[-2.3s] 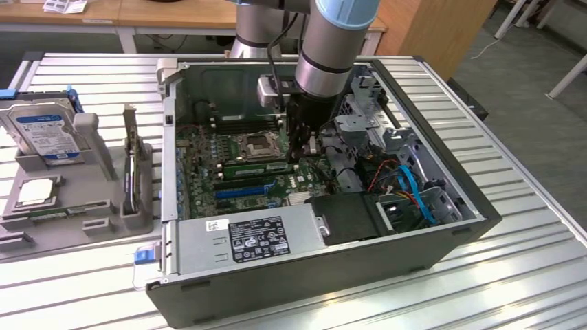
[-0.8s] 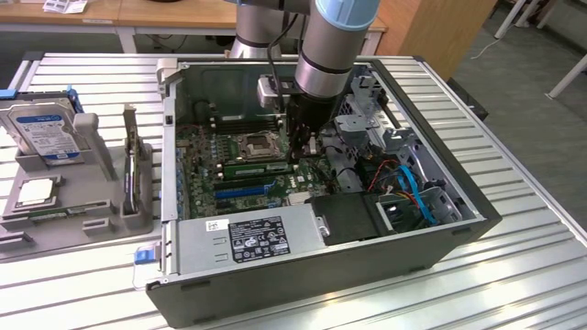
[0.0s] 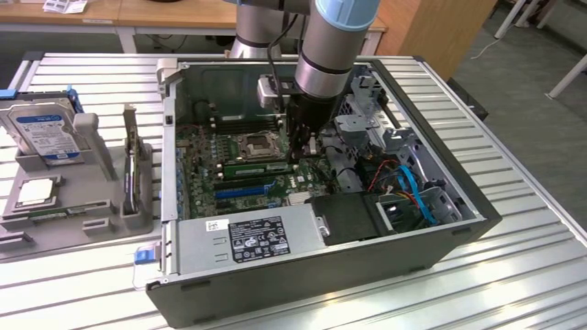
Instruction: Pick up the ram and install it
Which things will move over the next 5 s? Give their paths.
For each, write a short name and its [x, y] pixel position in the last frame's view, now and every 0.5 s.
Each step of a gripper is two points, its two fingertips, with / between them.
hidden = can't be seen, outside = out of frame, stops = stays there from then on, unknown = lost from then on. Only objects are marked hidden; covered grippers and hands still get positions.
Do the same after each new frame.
black robot gripper: [293, 164]/[292, 161] [293, 164]/[292, 161] [293, 163]/[292, 160] [293, 160]/[292, 158] [293, 159]/[292, 156] [293, 158]/[293, 155] [293, 158]/[293, 154] [291, 158]/[291, 154] [288, 158]/[287, 154] [284, 158]/[283, 154] [279, 158]/[278, 154]

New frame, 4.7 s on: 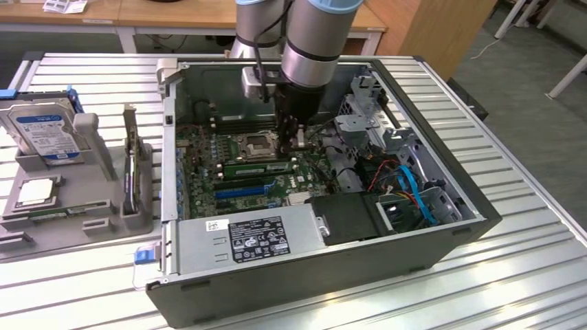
black robot gripper: [283, 158]/[282, 154] [277, 158]/[276, 155] [271, 159]/[271, 156] [267, 159]/[266, 156] [262, 160]/[261, 156] [257, 160]/[256, 157] [254, 161]/[253, 157] [252, 161]/[251, 157] stops

